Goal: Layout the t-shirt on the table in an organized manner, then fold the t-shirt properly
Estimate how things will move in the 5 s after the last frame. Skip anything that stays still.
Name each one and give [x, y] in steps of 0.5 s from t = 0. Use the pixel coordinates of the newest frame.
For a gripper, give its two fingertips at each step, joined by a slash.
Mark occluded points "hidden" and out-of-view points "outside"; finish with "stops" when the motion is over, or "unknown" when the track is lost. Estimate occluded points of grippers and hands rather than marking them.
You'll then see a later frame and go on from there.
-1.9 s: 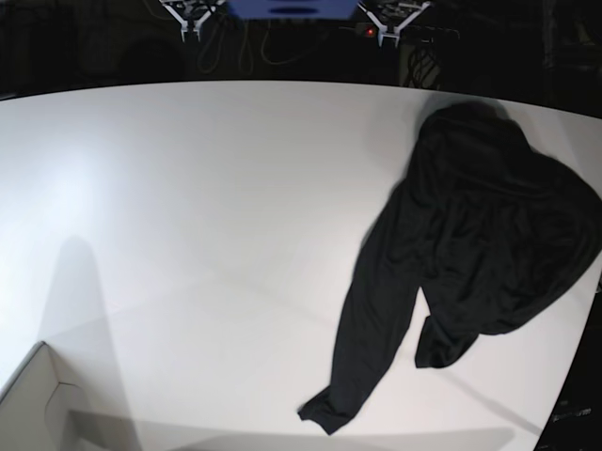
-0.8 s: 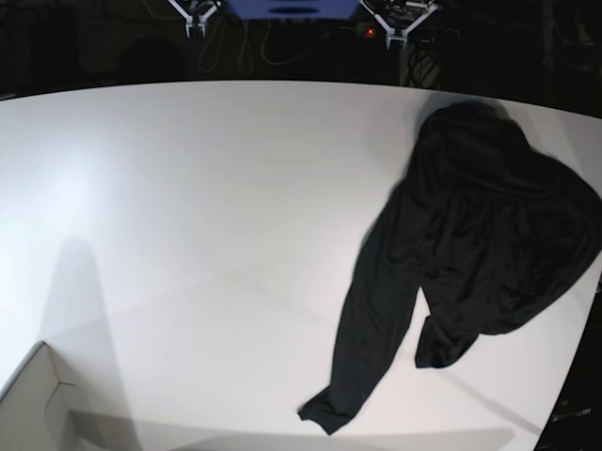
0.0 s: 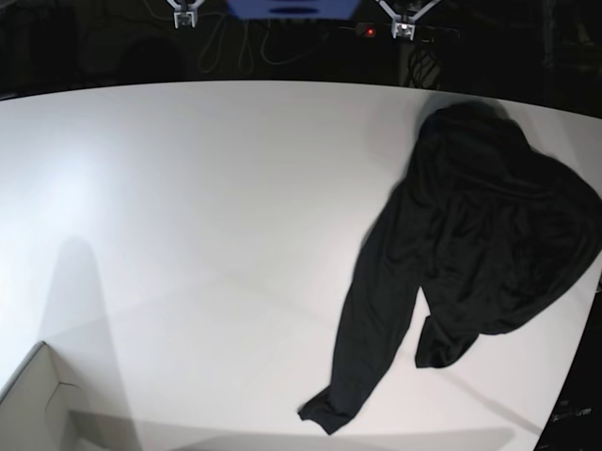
robot's left gripper: [392, 5]/[391, 5] [420, 15]/[419, 15] [423, 50]/[422, 50] [486, 63]/[462, 62] [534, 114]/[512, 120] [519, 137]/[499, 146] [518, 127]/[498, 136] [505, 95]/[487, 104] [499, 102]/[479, 109] [485, 99]/[465, 107] [491, 112]/[470, 119]
robot's right gripper: outside [166, 25]/[165, 25] [150, 66]/[149, 66] [160, 73]/[137, 75] [162, 79]/[136, 81] [161, 79]/[135, 81] [162, 91]/[135, 93] [162, 104]/[135, 106] [162, 112]/[135, 114] [192, 102]/[165, 105] [268, 100]/[240, 106]

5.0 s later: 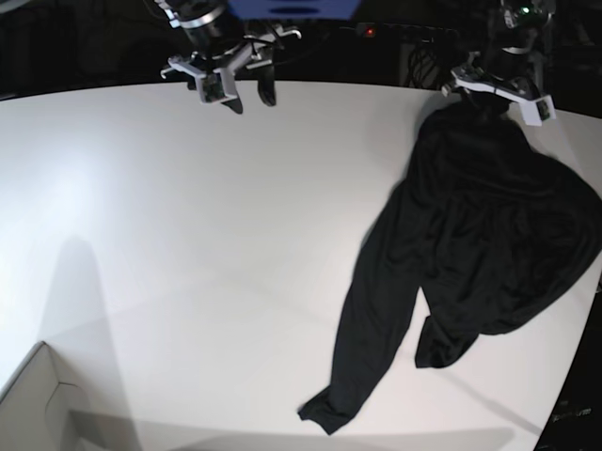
black long-sleeved t-shirt: [465, 246] [465, 246] [465, 248] [430, 244] [404, 242] [382, 242] stops
robot's left gripper: [491, 112]/[470, 119] [486, 120]/[468, 130] [462, 147]/[461, 148] [326, 178]/[324, 178] [263, 220]/[256, 218] [311, 196]/[267, 179] [411, 175]/[369, 173] [435, 145]/[396, 150] [442, 131]/[403, 137] [478, 121]/[442, 131] [480, 131]/[450, 141]
robot's right gripper: [268, 100]/[240, 106] [269, 104]/[241, 111] [264, 105]/[236, 112] [232, 117]/[204, 123] [232, 115]/[204, 121] [232, 114]/[205, 121] [232, 138]/[204, 144] [251, 131]/[211, 141] [269, 151]/[230, 160] [298, 154]/[261, 163] [279, 159]/[247, 165]

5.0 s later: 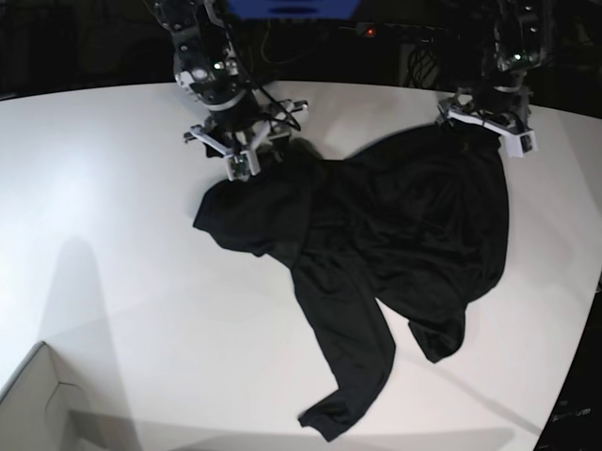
black long-sleeved t-shirt: [382, 242] [382, 242] [386, 228] [384, 227] [382, 225] [376, 218] [375, 216] [374, 216] [374, 216] [380, 217] [389, 210]
robot's left gripper: [480, 131]/[450, 141] [480, 137]/[479, 138] [528, 151]/[526, 152] [559, 158]/[558, 159] [526, 132]/[525, 133] [551, 116]/[535, 130] [504, 153]/[487, 166] [478, 150]/[463, 164] [452, 163]/[451, 164] [551, 156]/[550, 157] [573, 121]/[573, 122]
robot's right gripper: [279, 159]/[247, 165] [253, 174]/[250, 175] [205, 196]/[203, 196] [153, 200]/[150, 200] [154, 191]/[152, 190] [168, 171]/[144, 169] [170, 165]/[144, 163] [173, 163]/[148, 161] [174, 165]/[148, 163] [172, 173]/[146, 171] [181, 181]/[155, 179]

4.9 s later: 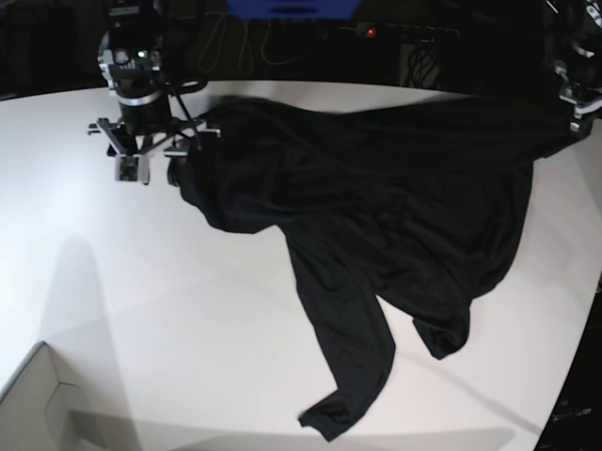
black long-sleeved t-shirt: [389, 210] [389, 209] [388, 209] [357, 224] [322, 239] [303, 244] [300, 244] [297, 244] [300, 245] [301, 246] [304, 242]
robot's left gripper: [579, 133]/[579, 134] [569, 121]/[569, 122] [562, 133]/[561, 134] [546, 157]/[546, 157] [487, 188]/[487, 188] [477, 162]/[470, 169] [489, 207]/[474, 223] [446, 216]/[424, 232] [443, 237]/[442, 238] [447, 247]/[446, 247] [456, 246]/[455, 247]
robot's right gripper: [173, 181]/[147, 179] [233, 199]/[198, 201] [229, 218]/[193, 220] [161, 251]/[159, 251] [116, 285]/[114, 285] [102, 297]/[75, 290] [143, 224]/[111, 217] [159, 192]/[126, 187] [175, 189]/[141, 187] [225, 161]/[190, 169] [201, 160]/[200, 160]

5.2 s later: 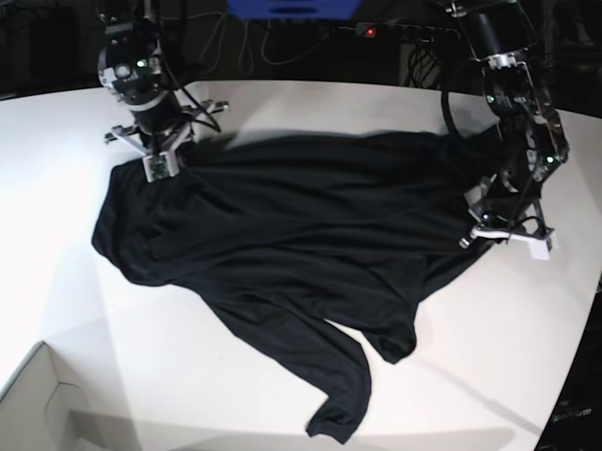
black long-sleeved t-shirt: [307, 239] [312, 233] [324, 232] [335, 230] [335, 230] [335, 230] [335, 230] [342, 228] [349, 226] stops
robot's left gripper: [475, 246]/[474, 247] [497, 253]/[496, 254] [529, 250]/[529, 250] [504, 274]/[504, 274] [470, 292]/[455, 298] [544, 218]/[528, 234] [520, 212]/[503, 229] [523, 218]/[522, 219] [574, 218]/[574, 219] [568, 191]/[557, 204] [571, 170]/[558, 184]
robot's right gripper: [182, 161]/[181, 161] [137, 159]/[137, 159] [120, 151]/[119, 151] [122, 150]/[121, 150] [125, 148]/[124, 148] [130, 148]/[129, 148] [142, 154]/[141, 154] [141, 165]/[140, 165] [167, 176]/[166, 176] [177, 176]/[155, 178] [249, 140]/[218, 149]

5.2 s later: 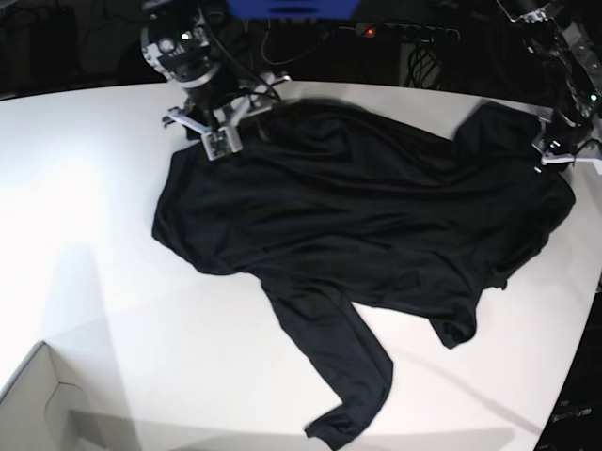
black long-sleeved t-shirt: [354, 225] [348, 224] [325, 219] [314, 216] [314, 216] [314, 216] [314, 216] [313, 217] [296, 221] [273, 225] [273, 225]
robot's left gripper: [560, 154]/[548, 169] [549, 154]/[536, 168] [507, 179]/[491, 190] [541, 188]/[524, 199] [512, 251]/[495, 263] [466, 279]/[448, 289] [473, 262]/[455, 271] [473, 261]/[456, 270] [480, 264]/[462, 273] [468, 253]/[451, 262] [482, 237]/[464, 245]
robot's right gripper: [265, 135]/[234, 145] [237, 130]/[236, 131] [157, 151]/[156, 151] [137, 141]/[135, 141] [143, 185]/[115, 187] [138, 280]/[104, 282] [158, 266]/[126, 273] [167, 258]/[142, 263] [100, 307]/[97, 307] [74, 282]/[72, 282] [79, 273]/[55, 270]

